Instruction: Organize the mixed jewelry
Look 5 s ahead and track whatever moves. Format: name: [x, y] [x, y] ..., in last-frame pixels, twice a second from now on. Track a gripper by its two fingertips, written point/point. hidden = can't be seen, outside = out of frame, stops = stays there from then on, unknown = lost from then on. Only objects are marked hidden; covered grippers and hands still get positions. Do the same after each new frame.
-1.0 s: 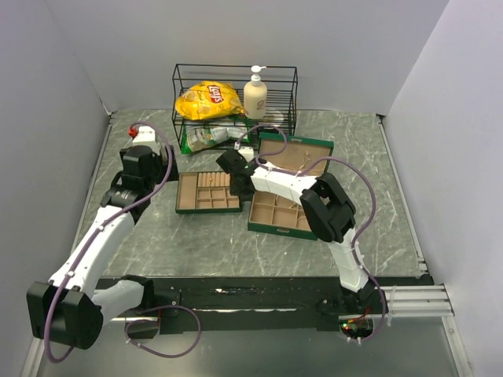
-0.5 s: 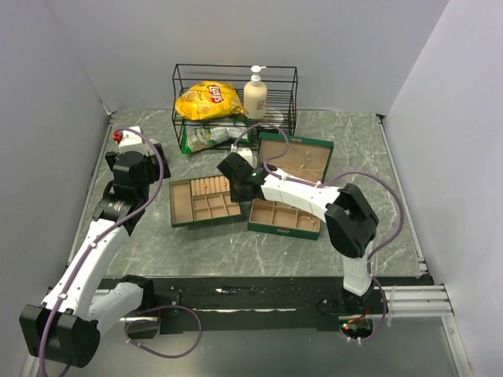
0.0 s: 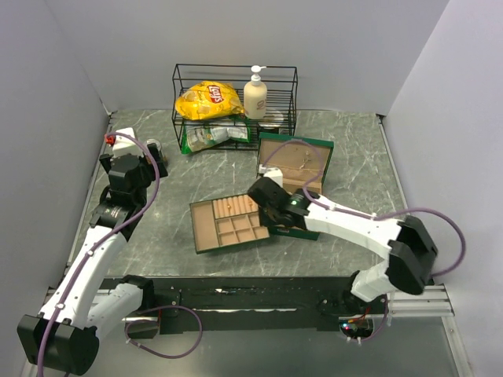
green jewelry tray with tan compartments: [229, 223] [267, 217] [290, 206] [288, 205] [285, 202] [287, 201] [286, 202] [285, 203] stops
robot's left gripper: [127, 164]/[157, 157] [129, 164]/[159, 157] [132, 164]/[162, 158] [134, 165]/[163, 159] [137, 166]/[166, 162] [138, 167]/[167, 162] stops
robot's right gripper: [264, 217]/[264, 217] [300, 219]/[300, 219] [326, 214]/[326, 214] [321, 211]/[321, 211] [318, 207]/[318, 207] [320, 207]/[320, 207] [318, 209]/[318, 209] [318, 209]/[318, 209] [319, 210]/[319, 210] [319, 211]/[319, 211] [315, 210]/[320, 211]

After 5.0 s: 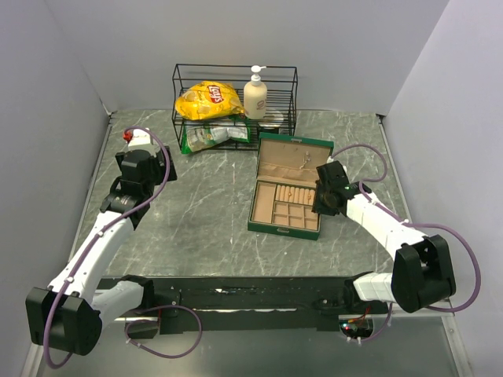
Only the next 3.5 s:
green jewelry box with hinged lid: [289, 186] [289, 186] [289, 186] [289, 187] [287, 202] [286, 207] stops
robot's left gripper: [141, 168]/[169, 164] [142, 168]/[170, 164] [143, 168]/[172, 164] [145, 167]/[173, 164] [161, 167]/[187, 165] [217, 175]/[240, 180] [234, 197]/[255, 203] [232, 195]/[254, 200]
robot's right gripper: [315, 210]/[320, 211] [323, 192]/[337, 196] [333, 114]/[351, 123] [315, 138]/[329, 145] [313, 176]/[326, 182] [311, 209]/[324, 215] [309, 212]/[322, 219] [311, 208]/[330, 218]

